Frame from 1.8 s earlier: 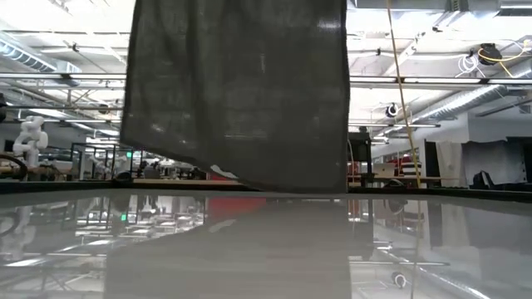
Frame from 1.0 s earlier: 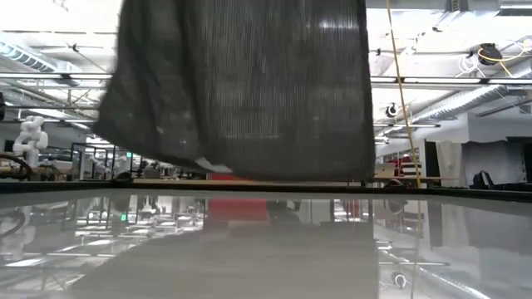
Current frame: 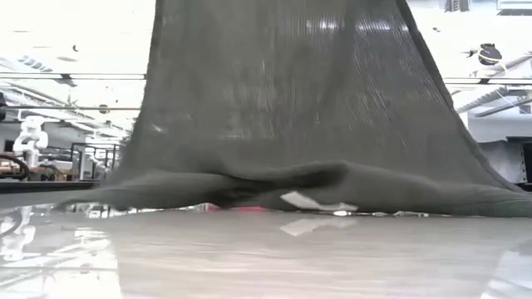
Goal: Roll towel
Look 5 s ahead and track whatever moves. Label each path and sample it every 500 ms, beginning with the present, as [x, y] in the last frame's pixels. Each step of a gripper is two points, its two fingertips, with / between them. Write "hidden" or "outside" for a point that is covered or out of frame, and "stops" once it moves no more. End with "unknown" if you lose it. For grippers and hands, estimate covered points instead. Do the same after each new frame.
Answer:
dark grey towel: [298, 116] [280, 104] [229, 76] [229, 79] [324, 116] [314, 118] [306, 112] [298, 141] [289, 143] [287, 149] [287, 148]
robot's left gripper: outside outside outside outside outside outside [215, 16]/[215, 16] [214, 62]/[214, 62] [230, 51]/[230, 51] [224, 70]/[224, 70] [214, 57]/[214, 57]
robot's right gripper: outside outside outside outside outside outside [363, 0]/[363, 0] [345, 62]/[345, 62] [343, 68]/[343, 68] [364, 87]/[364, 87] [379, 89]/[379, 89]

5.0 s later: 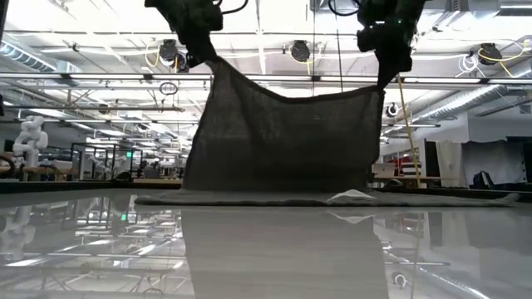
dark grey towel: [287, 148] [297, 147] [307, 146] [309, 143] [312, 143] [310, 153] [309, 159] [308, 161] [303, 163] [298, 166] [311, 189]
robot's left gripper: [214, 57]/[214, 57] [215, 43]/[215, 43] [210, 65]/[210, 65] [216, 56]/[216, 56] [216, 61]/[216, 61] [218, 81]/[218, 81] [217, 88]/[217, 88] [216, 89]/[215, 87] [215, 86]/[215, 85] [210, 77]/[210, 75] [207, 68]/[200, 57]
robot's right gripper: [379, 89]/[379, 89] [414, 106]/[414, 106] [452, 115]/[452, 115] [456, 107]/[456, 107] [462, 102]/[462, 102] [481, 131]/[481, 131] [492, 154]/[492, 154] [502, 151]/[501, 154] [506, 142]/[508, 151] [469, 126]/[476, 136] [465, 120]/[472, 131]

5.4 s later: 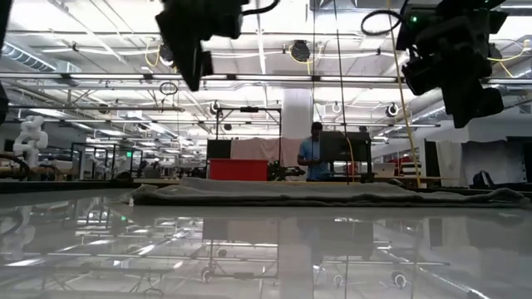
dark grey towel: [322, 194] [322, 194] [301, 194] [279, 194] [274, 194] [274, 194] [270, 196] stops
robot's left gripper: [192, 91]/[188, 78] [206, 131]/[209, 124] [183, 197]/[186, 195] [192, 144]/[192, 143] [186, 158]/[186, 157] [144, 200]/[144, 200] [127, 204]/[127, 204] [125, 180]/[125, 180] [198, 139]/[199, 138] [233, 127]/[234, 126] [230, 129]/[231, 129]
robot's right gripper: [451, 113]/[458, 125] [375, 105]/[386, 116] [353, 148]/[361, 154] [340, 139]/[346, 146] [358, 153]/[362, 157] [401, 200]/[401, 200] [435, 203]/[435, 203] [419, 161]/[419, 161] [395, 122]/[395, 122] [387, 124]/[387, 124] [389, 124]/[389, 124]

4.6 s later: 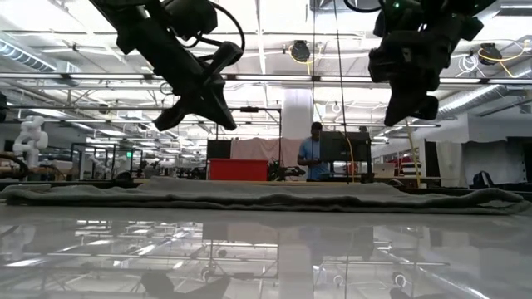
robot's left gripper: [234, 126]/[234, 126] [230, 129]/[231, 129] [217, 138]/[218, 137] [201, 152]/[201, 152] [191, 145]/[191, 144] [195, 138]/[197, 135] [217, 113]/[221, 102] [261, 116]/[267, 104] [327, 131]/[335, 121] [312, 145]/[319, 140] [338, 155]/[343, 153]
robot's right gripper: [387, 124]/[387, 124] [389, 124]/[389, 124] [386, 127]/[386, 127] [394, 152]/[394, 152] [415, 136]/[415, 136] [426, 112]/[426, 112] [504, 101]/[500, 105] outside/[521, 109] outside/[509, 146] outside/[510, 178] outside/[479, 179]

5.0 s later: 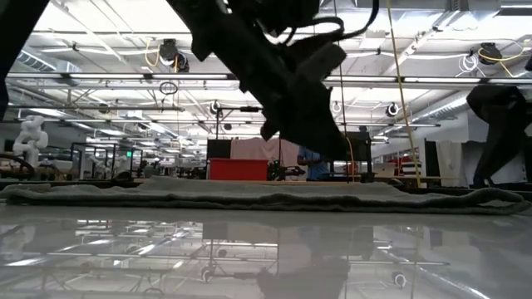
robot's left gripper: [338, 155]/[343, 153] [338, 163]/[342, 162] [337, 166]/[342, 165] [335, 176]/[340, 175] [333, 201]/[338, 201] [325, 134]/[330, 129] [144, 136]/[132, 130] [21, 137]/outside [52, 147]/[0, 149] [58, 172]/outside [58, 185]/outside
robot's right gripper: outside/[479, 179] outside/[483, 193] [513, 214]/[483, 196] [518, 217]/[490, 200] [515, 214]/[507, 210] [516, 207]/[516, 206] outside outside stops

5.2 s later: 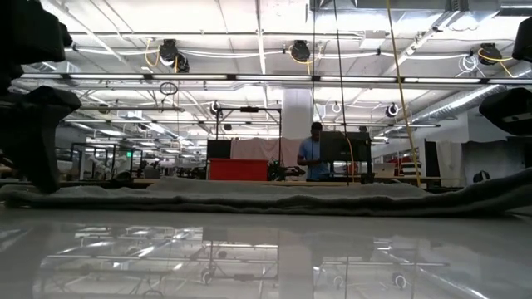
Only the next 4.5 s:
dark grey towel: [273, 198] [273, 198] [274, 198] [277, 198] [286, 195] [306, 184] [297, 189] [295, 190] [300, 191] [306, 192]
robot's left gripper: [53, 193]/outside [66, 170]/[5, 194] [55, 187]/[13, 206] [51, 207]/[27, 217] [44, 192]/[42, 192] [76, 149]/[74, 149] [59, 180]/[26, 178] [48, 157]/[4, 155] [70, 204]/[36, 210] [64, 217]/[60, 217]

